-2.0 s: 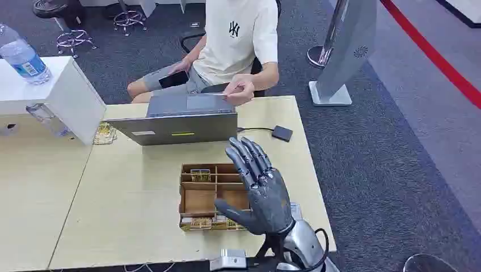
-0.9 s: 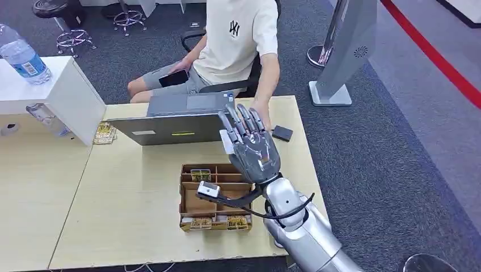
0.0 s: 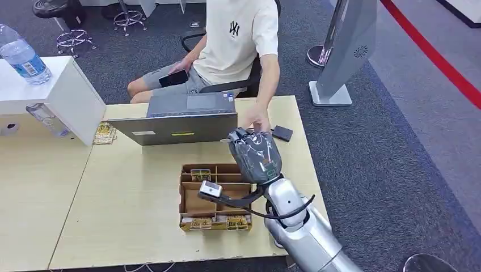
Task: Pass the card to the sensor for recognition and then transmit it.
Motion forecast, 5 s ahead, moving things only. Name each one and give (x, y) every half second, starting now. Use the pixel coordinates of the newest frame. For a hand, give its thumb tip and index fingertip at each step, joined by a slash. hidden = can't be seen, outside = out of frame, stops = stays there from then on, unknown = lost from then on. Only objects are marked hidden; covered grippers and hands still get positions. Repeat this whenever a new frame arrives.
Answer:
white ID card: (234, 139) (219, 171) (247, 201) (269, 213) (274, 214) (280, 214) (280, 213) (282, 210) (291, 210) (290, 215) (291, 215)
robot hand: (234, 143)/(231, 136) (230, 168)/(231, 159) (259, 198)/(258, 189) (278, 208)/(279, 198) (281, 209)/(282, 199) (284, 209)/(286, 199) (285, 205)/(286, 195) (288, 202)/(289, 192) (295, 201)/(297, 192) (293, 205)/(295, 195) (293, 206)/(294, 196)
human hand on the right: (242, 128)/(248, 136) (203, 55)/(201, 48) (197, 85)/(195, 89) (190, 83)/(189, 87) (192, 83)/(191, 88) (193, 84)/(192, 88) (199, 85)/(198, 89) (197, 85)/(195, 89) stops

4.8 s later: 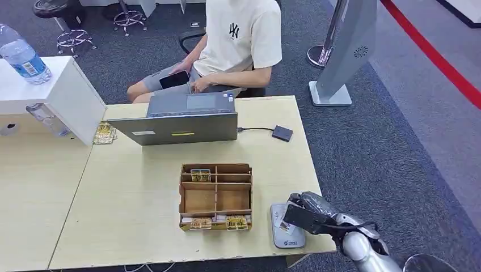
white ID card: (290, 218) (293, 211) (295, 197) (305, 173) (300, 135) (283, 95) (244, 71) (199, 64) (196, 84) (188, 83) (188, 82)
robot hand: (292, 207)/(292, 198) (296, 203)/(297, 193) (301, 191)/(303, 180) (311, 171)/(316, 163) (305, 138)/(309, 131) (288, 99)/(290, 91) (275, 93)/(273, 74) (265, 110)/(257, 77) (252, 144)/(245, 101) (233, 191)/(228, 151) (228, 210)/(222, 176)
human hand on the right: (192, 83)/(192, 88) (198, 86)/(197, 90) (199, 86)/(198, 90) (199, 69)/(198, 66) (235, 76)/(244, 95) (261, 83)/(267, 103) (238, 69)/(236, 77) (203, 60)/(201, 66) (194, 79)/(193, 82) (185, 73)/(185, 78) (183, 71)/(183, 76)

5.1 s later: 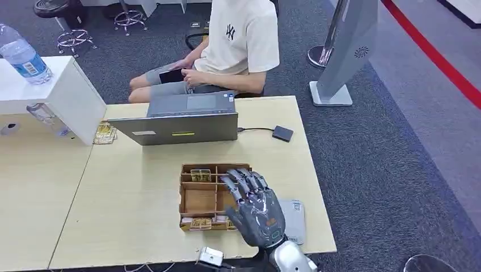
white ID card: (189, 82) (195, 77) (198, 77) (195, 73) (190, 68) (187, 63) (187, 63) (191, 66) (226, 61) (254, 73) (238, 73)
yellow card: (234, 175) (234, 175) (234, 175) (234, 175) (234, 175) (232, 177) (235, 178) (262, 152) (260, 131) (244, 97) (229, 81)
black smartphone: (174, 75) (176, 82) (178, 86) (176, 82) (175, 77) (173, 74) (173, 75) (174, 79) (176, 84) (176, 82) (174, 78)
robot hand: (228, 210)/(222, 177) (232, 199)/(231, 184) (233, 196)/(232, 182) (231, 194)/(230, 178) (229, 193)/(229, 178) (230, 188)/(229, 177) (230, 183)/(231, 174) (273, 157)/(276, 150) (264, 134)/(266, 127) (238, 102)/(240, 91) (226, 102)/(224, 81)
human hand on the right: (183, 71)/(184, 77) (189, 69)/(189, 74) (194, 74)/(191, 79) (194, 69)/(189, 76) (191, 64)/(186, 70) (187, 62)/(182, 66) (187, 62)/(182, 66) (191, 63)/(185, 69) (219, 61)/(214, 66) (240, 67)/(246, 79) (227, 67)/(230, 76)
human hand on the left: (171, 69)/(168, 77) (171, 76)/(169, 84) (172, 80)/(171, 88) (171, 76)/(169, 84) (170, 72)/(168, 80) (170, 68)/(167, 76) (170, 69)/(167, 77) (170, 73)/(168, 81) (171, 78)/(170, 86) (170, 76)/(169, 85) (170, 73)/(168, 81)

